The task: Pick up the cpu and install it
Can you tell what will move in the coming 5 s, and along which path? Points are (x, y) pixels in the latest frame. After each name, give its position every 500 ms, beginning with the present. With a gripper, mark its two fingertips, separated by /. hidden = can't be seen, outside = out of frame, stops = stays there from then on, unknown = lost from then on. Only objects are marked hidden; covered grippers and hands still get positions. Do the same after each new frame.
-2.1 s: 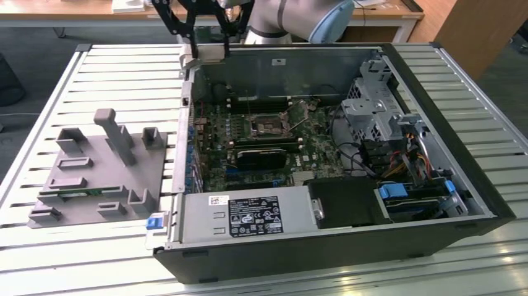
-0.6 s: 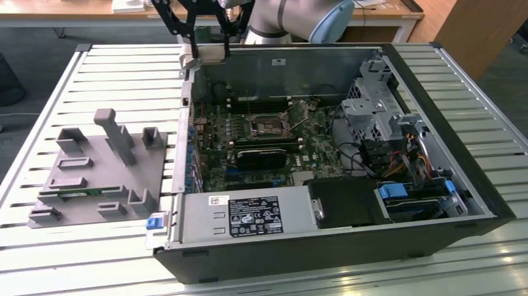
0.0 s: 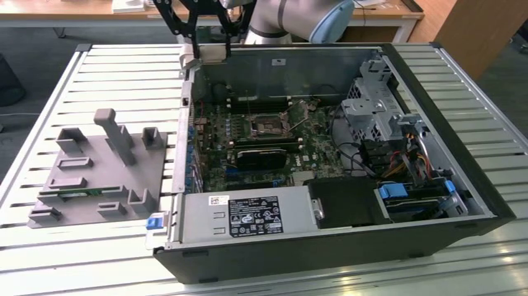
silver square CPU: (213, 53) (216, 53) (219, 53) (223, 53) (226, 53) (229, 53) (232, 53) (235, 53) (239, 53) (243, 53) (246, 53)
gripper: (227, 60)/(200, 61) (229, 60)/(202, 61) (232, 60)/(206, 61) (236, 60)/(209, 60) (239, 60)/(213, 60) (243, 60)/(216, 60) (246, 59)/(219, 60) (249, 59)/(222, 60) (252, 59)/(226, 60) (256, 59)/(229, 60) (260, 59)/(234, 60)

